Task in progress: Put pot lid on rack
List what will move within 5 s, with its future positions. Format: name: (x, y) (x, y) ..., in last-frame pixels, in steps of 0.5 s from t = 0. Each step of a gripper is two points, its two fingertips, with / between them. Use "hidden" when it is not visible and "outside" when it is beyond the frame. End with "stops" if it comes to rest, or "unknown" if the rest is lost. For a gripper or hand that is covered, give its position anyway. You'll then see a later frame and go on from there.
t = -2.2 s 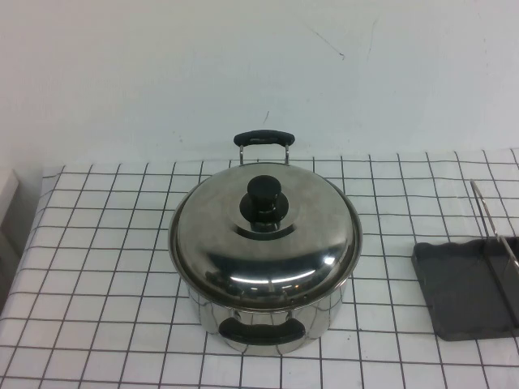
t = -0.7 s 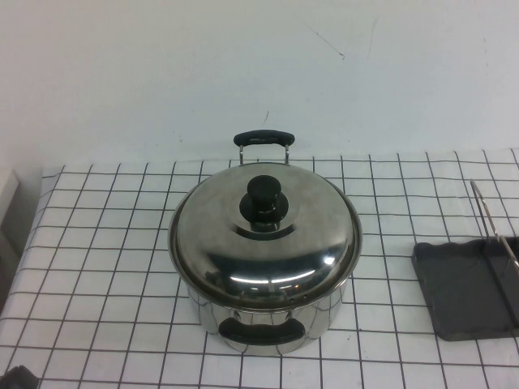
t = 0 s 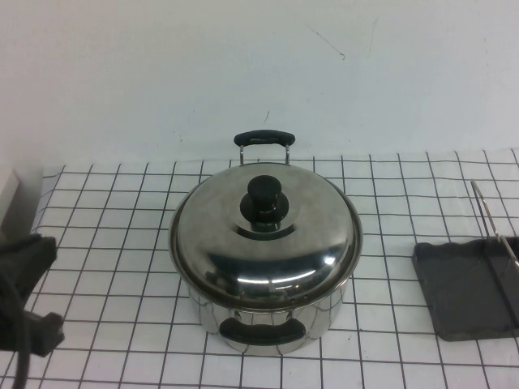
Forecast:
steel pot lid with black knob: (265, 232) (265, 232) (265, 232) (268, 228) (299, 191) (351, 136) (376, 183) (401, 175) (409, 164) (408, 161) (417, 154)
robot's left gripper: (45, 234)/(51, 236) (200, 165)/(251, 187) (258, 156)/(305, 173) (272, 175)/(300, 183) (277, 90)/(305, 97) (300, 68)/(307, 49) (343, 126)/(356, 118) (388, 85)/(406, 88) (384, 81)/(403, 83) (383, 80)/(401, 81) (383, 74)/(401, 76)
robot's right gripper: outside outside outside outside outside outside outside outside outside outside (490, 94)/(492, 111)

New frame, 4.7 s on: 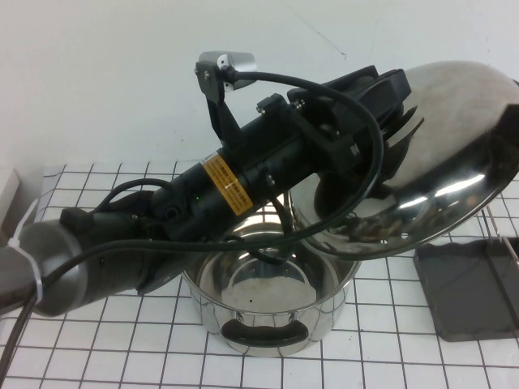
steel pot lid with black knob: (408, 160) (433, 153) (488, 149) (499, 122) (504, 154) (509, 186) (513, 209) (515, 216) (517, 223) (517, 227) (517, 230)
robot's left gripper: (382, 75)/(400, 77) (381, 81)/(400, 82) (365, 94)/(405, 97) (323, 108)/(325, 110) (292, 165)/(292, 165) (289, 171)/(289, 172) (288, 174)/(288, 175) (282, 196)/(282, 197) stops
robot's right gripper: (510, 121)/(516, 141) (488, 92)/(488, 103) (485, 108)/(486, 109) outside outside (514, 158)/(516, 158) (509, 158)/outside (498, 165)/outside (503, 202)/outside outside outside

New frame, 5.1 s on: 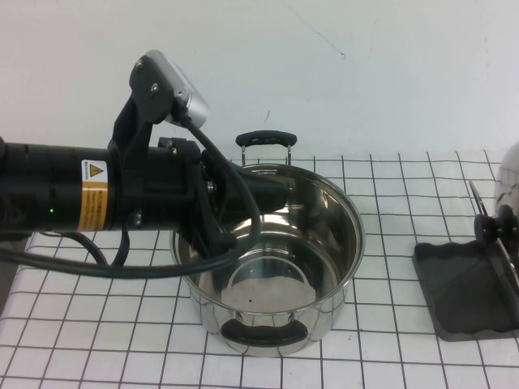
robot's left gripper: (281, 196)/(281, 196) (267, 175)/(267, 175) (153, 189)/(153, 190) (16, 290)/(16, 290) (51, 381)/(52, 381) outside outside stops

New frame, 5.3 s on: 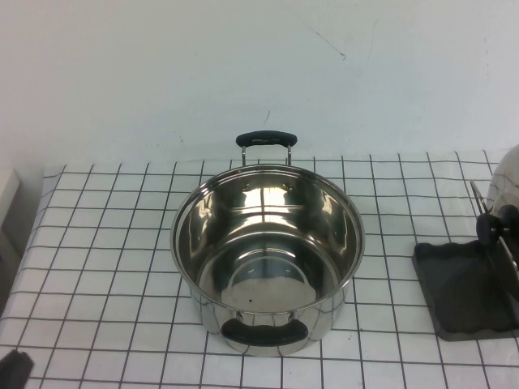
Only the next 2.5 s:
robot's left gripper: (19, 363)/(19, 363) outside outside outside outside outside

